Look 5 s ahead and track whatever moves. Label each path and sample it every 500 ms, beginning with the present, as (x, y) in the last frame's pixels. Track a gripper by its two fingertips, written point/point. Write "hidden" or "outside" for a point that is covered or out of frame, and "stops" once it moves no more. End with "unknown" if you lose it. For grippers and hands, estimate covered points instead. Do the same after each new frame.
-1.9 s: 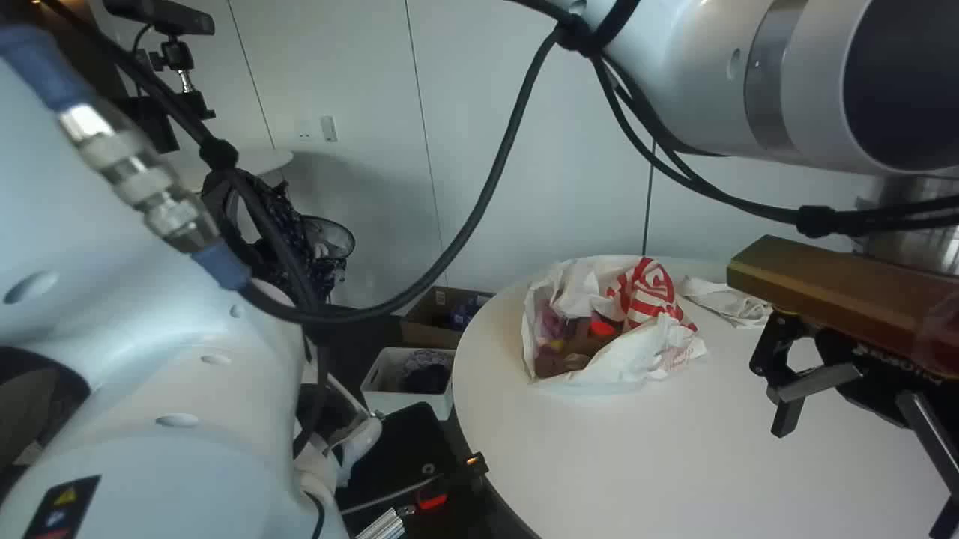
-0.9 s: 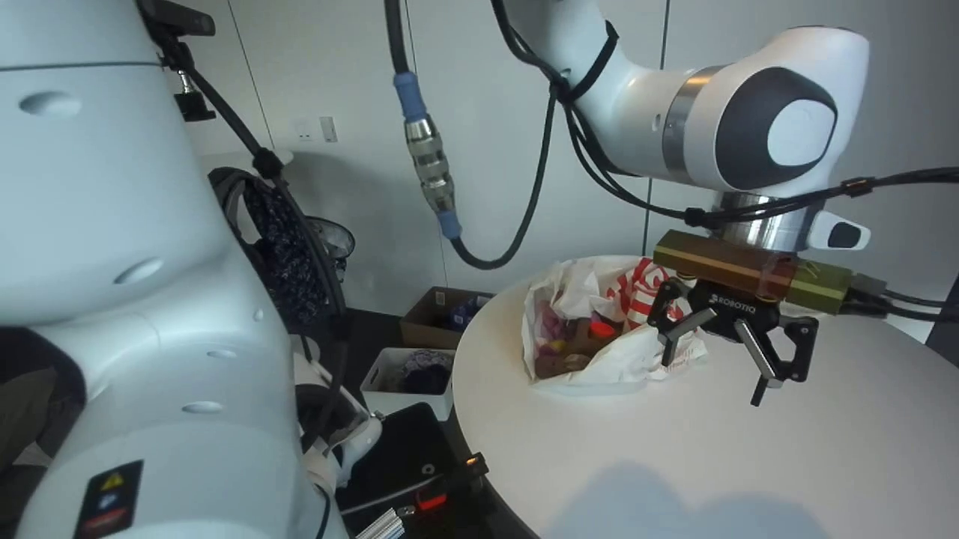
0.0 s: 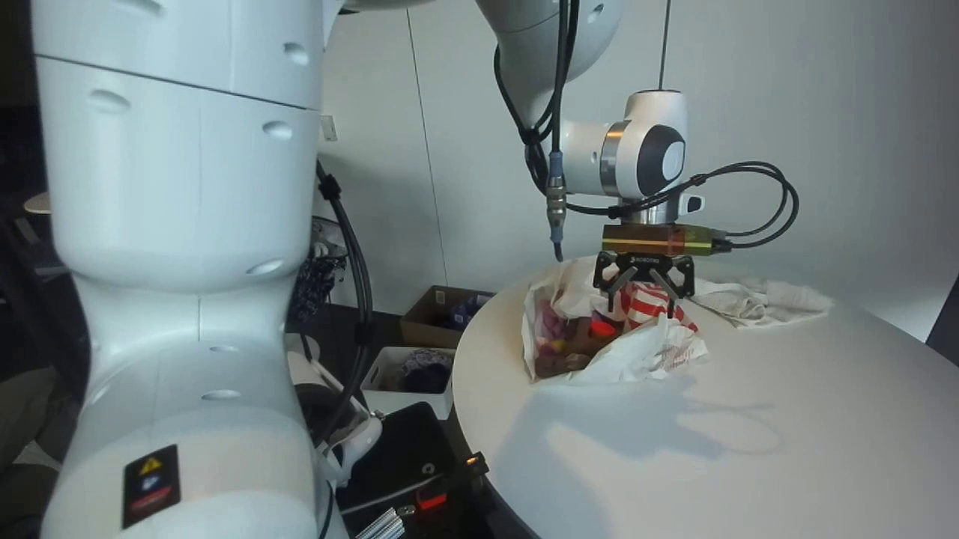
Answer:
brown plush moose: (574, 352) (574, 352) (574, 352) (574, 352) (574, 352) (575, 352) (587, 339) (620, 317) (652, 333) (673, 381) (695, 429)
gripper: (667, 316)/(613, 311) (660, 322)/(607, 317) (618, 320)/(571, 318) (596, 337)/(553, 336) (603, 351)/(562, 351) (599, 357)/(577, 358) (589, 340)/(582, 340) (618, 305)/(608, 304) (688, 317)/(676, 316) (719, 395)/(708, 393) (723, 423)/(692, 417)

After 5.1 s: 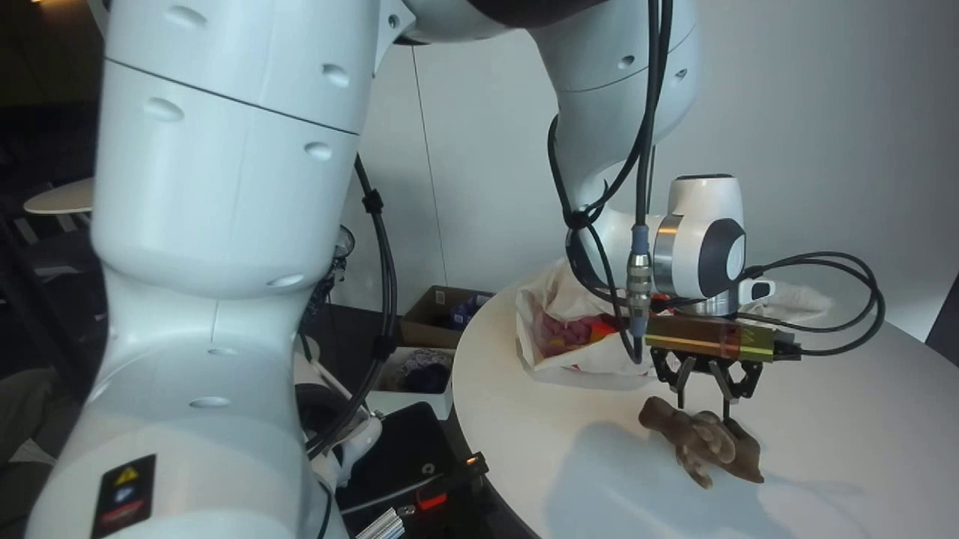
brown plush moose: (701, 442) (691, 479) stops
yellow tub with orange lid: (601, 329) (601, 329) (601, 329) (601, 329) (601, 329) hidden hidden hidden (616, 321) (651, 315) (687, 371)
gripper: (723, 413)/(683, 406) (675, 346)/(620, 343) (608, 320)/(563, 325) (609, 318)/(568, 326) (612, 323)/(574, 331) (609, 326)/(573, 335) (606, 335)/(574, 344) (601, 338)/(581, 344) (614, 324)/(591, 328) (657, 312)/(628, 314) (704, 378)/(667, 375)

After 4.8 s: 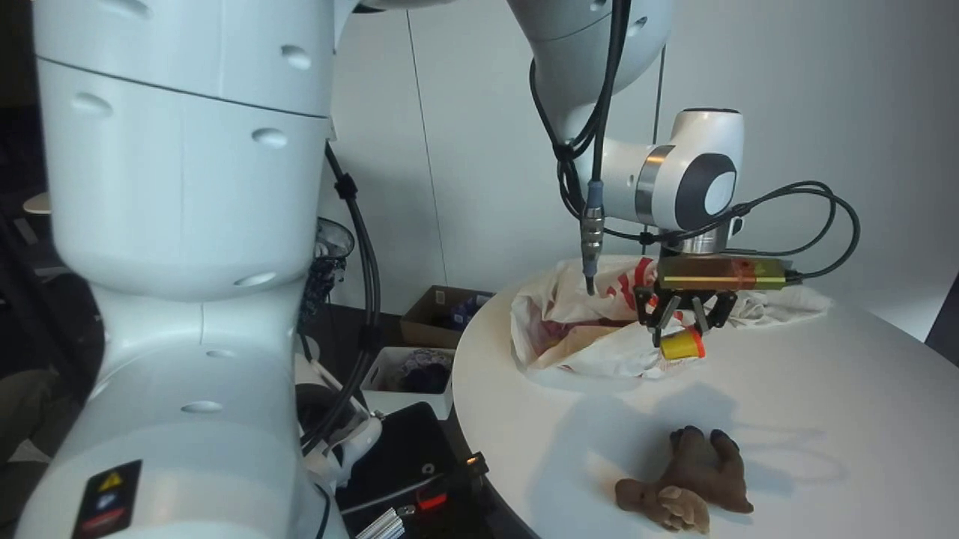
yellow tub with orange lid: (682, 344) (689, 405) (616, 401) (577, 427) (543, 453) (540, 474) (542, 493) (545, 509) hidden hidden hidden
gripper: (692, 344)/(657, 344) (707, 409)/(667, 404) (713, 413)/(654, 404) (663, 339)/(613, 339) (620, 344)/(576, 349) (607, 337)/(566, 345) (592, 320)/(554, 330) (566, 335)/(530, 345) (558, 339)/(525, 350) (563, 347)/(534, 358) (561, 350)/(542, 357)

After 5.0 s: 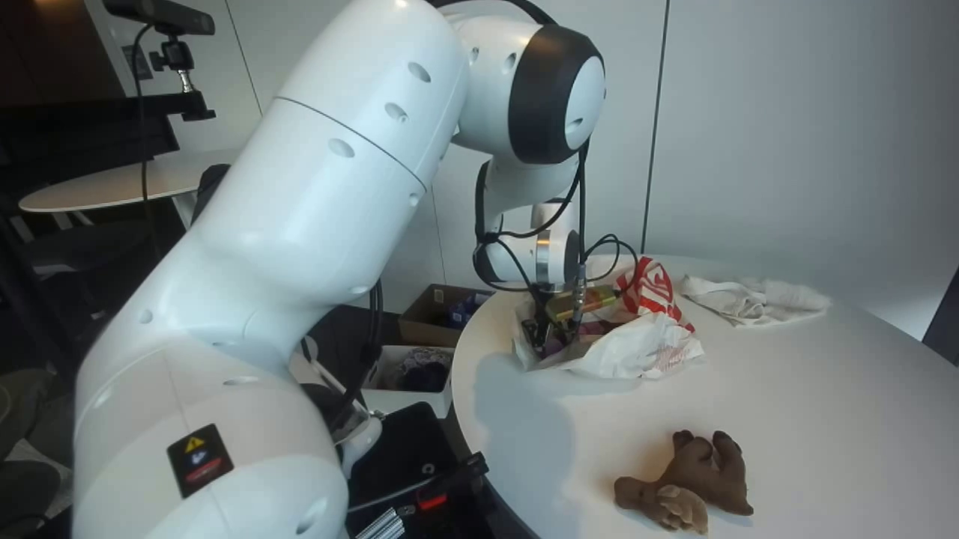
small tub with purple lid: (551, 350) (563, 335) (587, 340) (676, 395) (702, 411) (711, 418) stops
gripper: (561, 350)/(542, 357) (570, 338)/(551, 343) (597, 350)/(573, 346) (691, 406)/(658, 400) (726, 427)/(693, 427) (741, 426)/(708, 428) (748, 391)/(693, 397) (677, 318)/(631, 327) (611, 317)/(572, 323) (605, 317)/(567, 321) (604, 332)/(565, 333)

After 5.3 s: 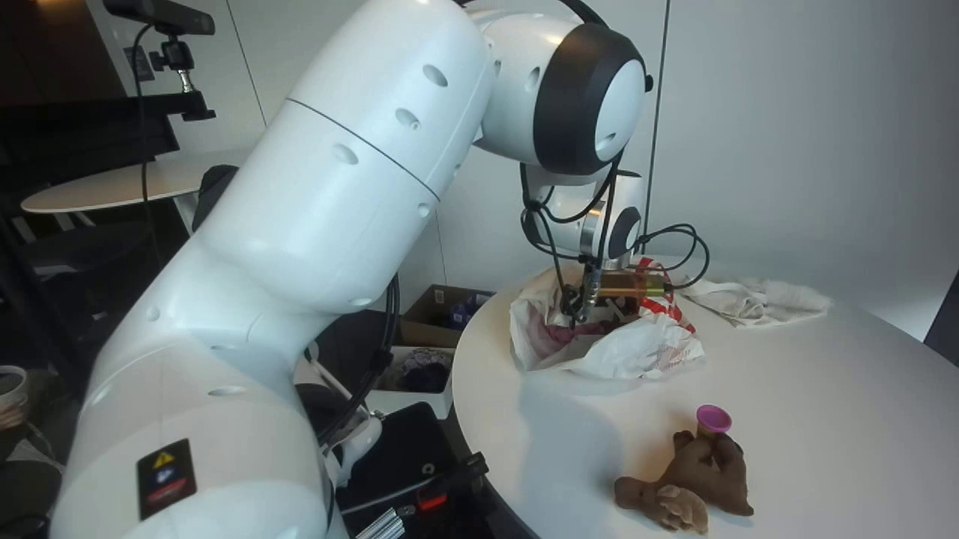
green apple: hidden hidden hidden hidden hidden hidden hidden hidden (637, 304) (652, 313) (698, 354)
gripper: (613, 328)/(574, 328) (642, 327)/(601, 325) (638, 325)/(597, 324) (650, 324)/(608, 327) (660, 331)/(618, 337) (668, 328)/(628, 340) (664, 332)/(632, 344) (655, 310)/(623, 320) (636, 293)/(600, 293) (663, 308)/(622, 302) (728, 355)/(680, 346)

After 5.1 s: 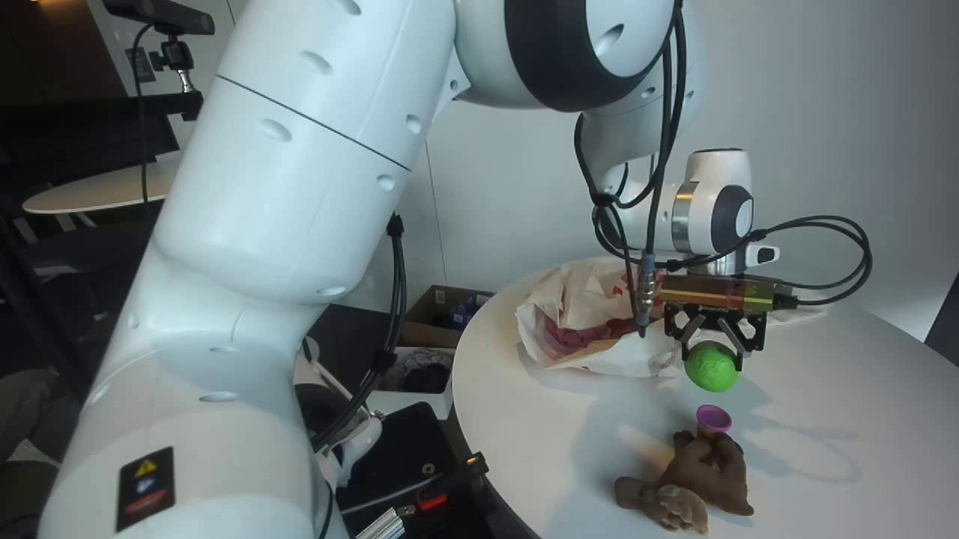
green apple: (712, 367) (730, 398) stops
gripper: (736, 367)/(687, 359) (756, 389)/(703, 383) (750, 357)/(694, 354) (695, 290)/(646, 298) (626, 298)/(586, 308) (615, 341)/(581, 351) (604, 330)/(574, 342) (610, 334)/(580, 345) (612, 326)/(580, 335) (607, 332)/(590, 337) (604, 336)/(599, 337)

